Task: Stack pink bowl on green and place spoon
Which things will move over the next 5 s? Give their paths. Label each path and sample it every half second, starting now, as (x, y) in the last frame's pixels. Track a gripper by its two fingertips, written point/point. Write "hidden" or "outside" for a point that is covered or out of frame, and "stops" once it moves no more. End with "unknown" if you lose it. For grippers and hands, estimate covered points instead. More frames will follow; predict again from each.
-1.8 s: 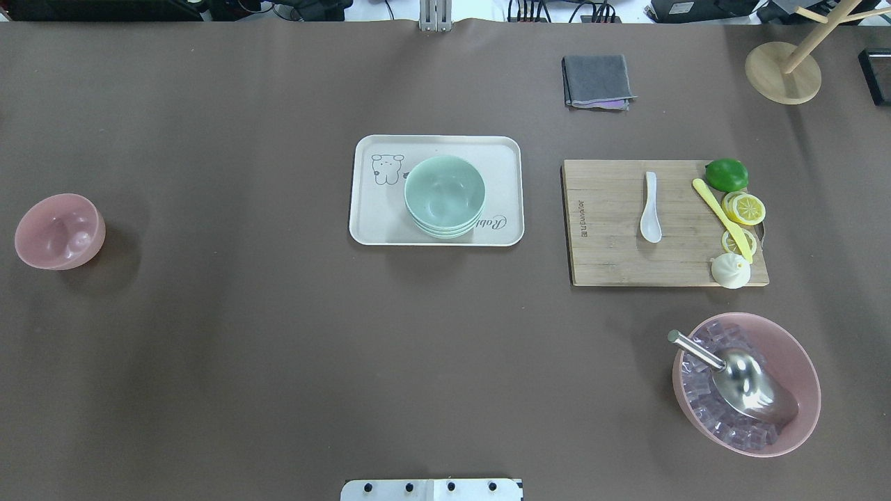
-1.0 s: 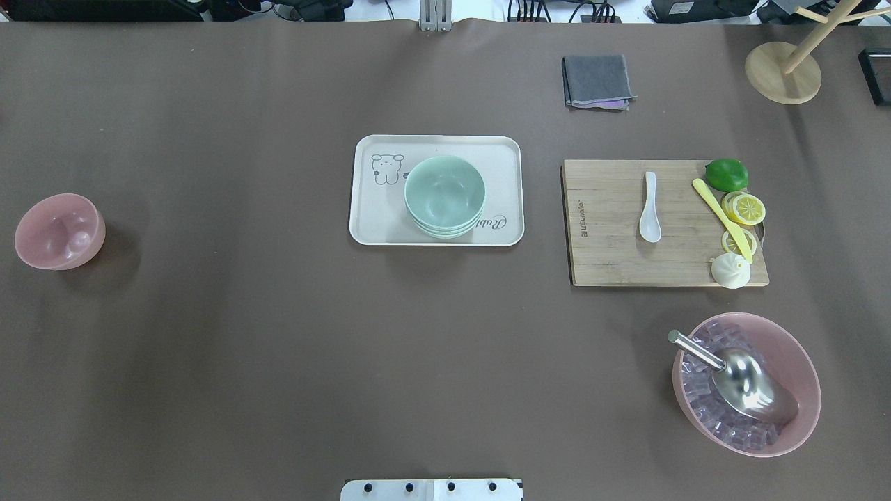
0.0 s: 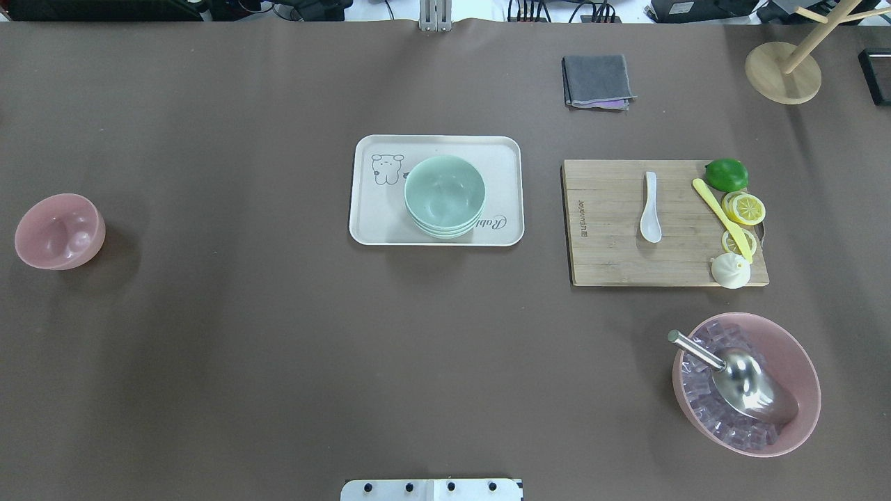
small pink bowl: (60, 231) (60, 231) (60, 231) (60, 231) (60, 231) (86, 230) (194, 162) (277, 156) (352, 169) (427, 182) (450, 187)
robot's left gripper: outside outside outside outside/(9, 220) (10, 231)/(53, 237) (53, 230)/(59, 230) (149, 158)/(151, 158) (317, 168)/(319, 168) (402, 191)/(405, 190) (412, 190)/(414, 190) (385, 167)/(414, 167)
robot's right gripper: outside outside outside outside (868, 185)/outside (859, 185)/outside (820, 179)/(871, 172) (728, 175)/(779, 175) (682, 178)/(733, 179) (667, 185)/(718, 186) (656, 192)/(706, 193)

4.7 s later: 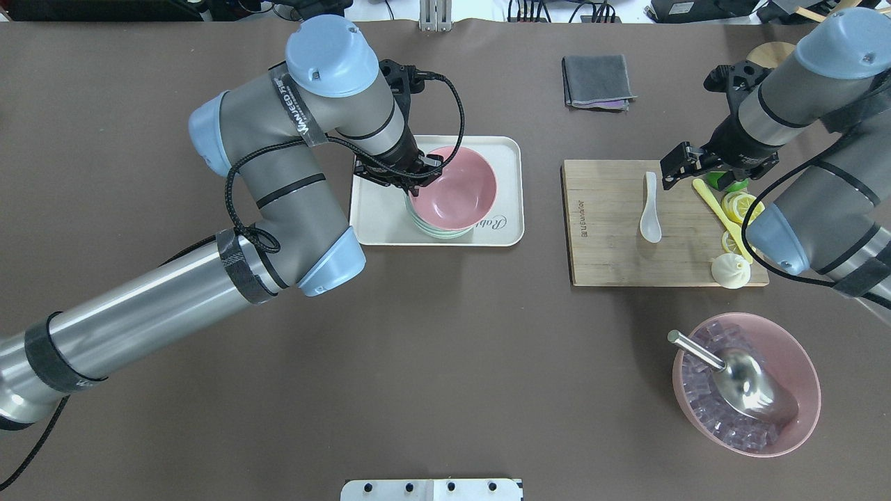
white ceramic spoon: (650, 210) (650, 211) (650, 212) (650, 213) (646, 211) (590, 190) (498, 179) (457, 178) stops
robot's left gripper: (409, 184)/(412, 185) (374, 162)/(416, 161) (359, 162)/(411, 161) (354, 162)/(405, 161) (342, 157)/(393, 156) (261, 132)/(314, 134) (216, 123)/(269, 128) (207, 128)/(259, 133) (134, 136)/(186, 147) outside/(26, 175) outside
robot's right gripper: (664, 188)/(715, 188) (648, 192)/(697, 194) (638, 195)/(680, 196) (638, 197)/(667, 198) (640, 192)/(645, 193) (575, 156)/(578, 157) (479, 152)/(483, 154) (488, 147)/(517, 160) (699, 106)/(750, 117) (872, 109)/outside outside

